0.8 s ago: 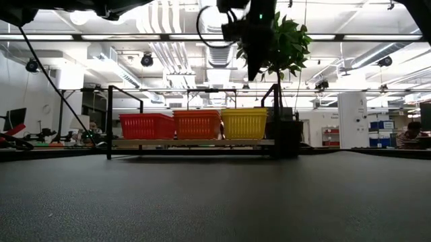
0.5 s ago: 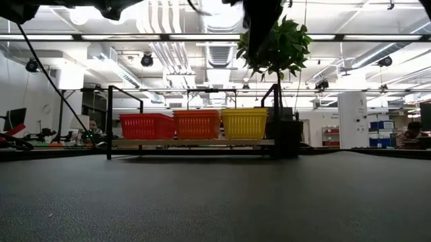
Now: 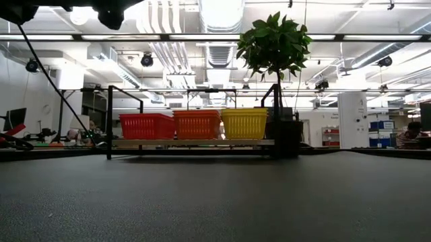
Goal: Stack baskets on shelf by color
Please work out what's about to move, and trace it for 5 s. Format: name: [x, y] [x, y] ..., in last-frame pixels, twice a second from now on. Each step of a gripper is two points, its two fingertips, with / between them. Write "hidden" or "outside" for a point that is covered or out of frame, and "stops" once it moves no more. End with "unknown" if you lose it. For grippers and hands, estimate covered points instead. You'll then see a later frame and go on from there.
red plastic basket: hidden hidden hidden hidden [374, 54] [239, 33] [190, 52] [172, 82] [157, 101] [150, 112] [149, 122]
right gripper: outside outside outside outside outside [200, 2]/[205, 3] [183, 31]/[187, 32] [162, 67]/[165, 68] [147, 93]/[150, 94] [143, 87]/[147, 90] [144, 85]/[147, 88]

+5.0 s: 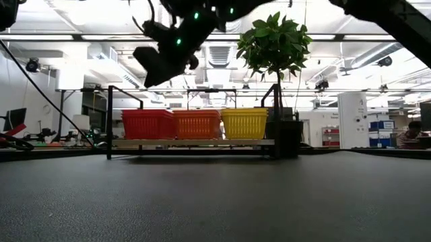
left gripper: outside outside outside [16, 51]/[20, 51] [16, 56]/[20, 56] [32, 60]/[36, 59] [32, 65]/[36, 65] [32, 70]/[36, 70] stops
right gripper: [144, 85]/[147, 88] [199, 56]/[202, 59] [279, 51]/[282, 54] [350, 54]/[354, 54] [364, 56]/[368, 57] [362, 76]/[365, 78] [363, 88]/[366, 89] stops

